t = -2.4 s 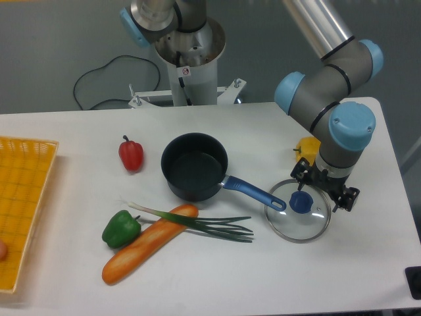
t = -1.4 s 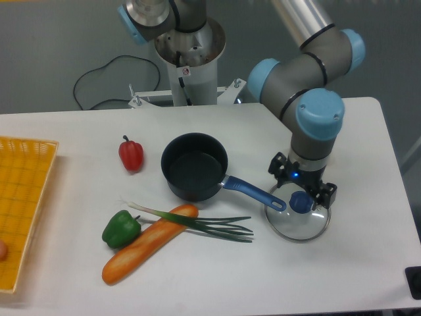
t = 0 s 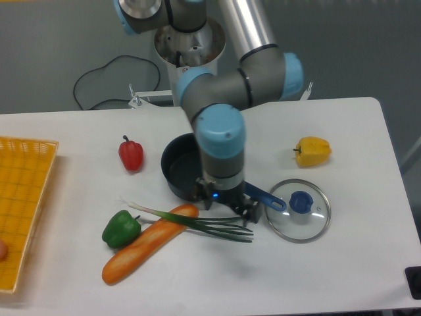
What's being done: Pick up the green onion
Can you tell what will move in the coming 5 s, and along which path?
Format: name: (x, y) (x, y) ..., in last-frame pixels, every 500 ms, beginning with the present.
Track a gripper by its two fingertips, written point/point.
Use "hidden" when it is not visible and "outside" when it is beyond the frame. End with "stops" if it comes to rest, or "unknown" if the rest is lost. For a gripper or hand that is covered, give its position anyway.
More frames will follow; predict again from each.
green onion: (197, 223) (197, 223) (197, 223) (197, 223) (197, 223) (197, 223) (197, 223) (197, 223) (197, 223) (197, 221) (194, 211)
gripper: (248, 221)/(213, 206) (208, 235)/(177, 215) (187, 240)/(164, 213) (182, 242)/(161, 214) (174, 243)/(157, 213) (169, 227)/(155, 197) (158, 223)/(146, 193) (154, 223)/(143, 193) (150, 222)/(139, 193) (148, 219)/(139, 198) (147, 216)/(140, 202)

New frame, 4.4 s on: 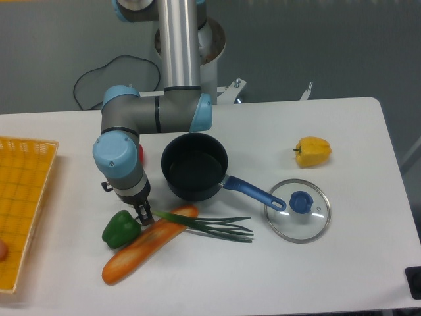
green onion: (197, 223) (195, 213) (192, 205) (187, 204) (186, 207) (189, 208) (192, 203) (197, 193) (200, 182) (202, 169) (203, 157)
gripper: (149, 219)/(140, 197) (147, 217)/(140, 201) (144, 212)/(142, 207) (143, 214)/(142, 211) (145, 224)/(144, 222) (149, 227)/(148, 227) (157, 221)/(156, 221) (166, 204)/(166, 204) (170, 186)/(170, 186) (170, 176)/(170, 176) (169, 166)/(169, 166)

